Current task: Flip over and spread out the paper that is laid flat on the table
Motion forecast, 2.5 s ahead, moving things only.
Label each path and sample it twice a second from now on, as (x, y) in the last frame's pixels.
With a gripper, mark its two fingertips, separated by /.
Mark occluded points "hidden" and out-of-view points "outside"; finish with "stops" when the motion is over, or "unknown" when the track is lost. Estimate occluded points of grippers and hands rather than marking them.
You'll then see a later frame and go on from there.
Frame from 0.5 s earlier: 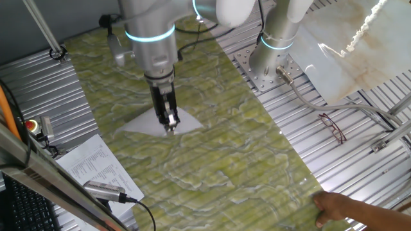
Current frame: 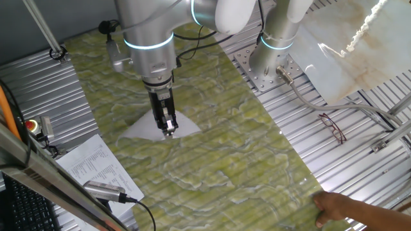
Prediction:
white paper sheet: (161, 126) (155, 136) (156, 162) stops
gripper: (169, 137)/(169, 137) (170, 138)/(168, 135) (170, 139)/(168, 134) (170, 134)/(167, 130) (166, 123)/(166, 123) (163, 118)/(163, 118)

